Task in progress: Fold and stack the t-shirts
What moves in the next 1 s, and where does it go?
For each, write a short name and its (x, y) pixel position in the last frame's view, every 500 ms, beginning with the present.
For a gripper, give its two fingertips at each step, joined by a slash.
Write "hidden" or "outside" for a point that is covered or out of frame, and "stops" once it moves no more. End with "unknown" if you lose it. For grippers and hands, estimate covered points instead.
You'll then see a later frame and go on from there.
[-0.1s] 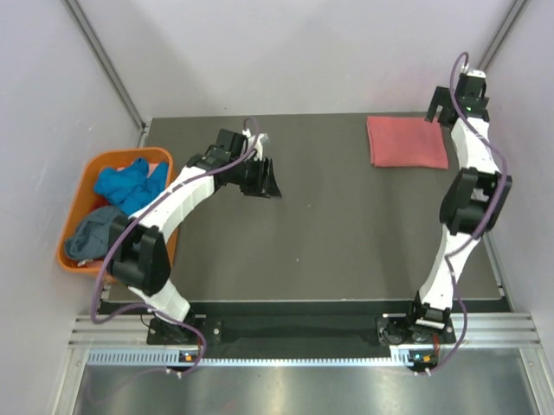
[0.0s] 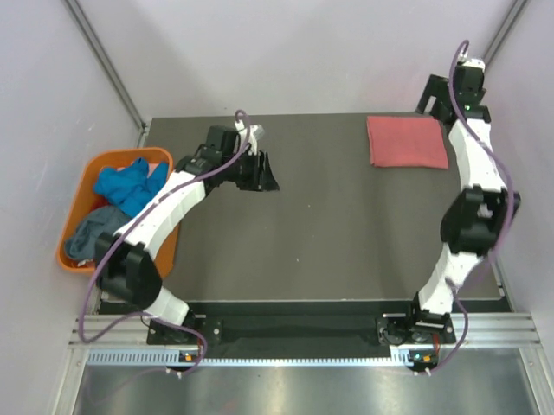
robot's left gripper: (269, 188)/(279, 188) (242, 169)/(267, 174) (232, 189)/(257, 195)
robot's right gripper: (421, 108)/(451, 116) (374, 171)/(403, 176) (379, 197)/(408, 199)

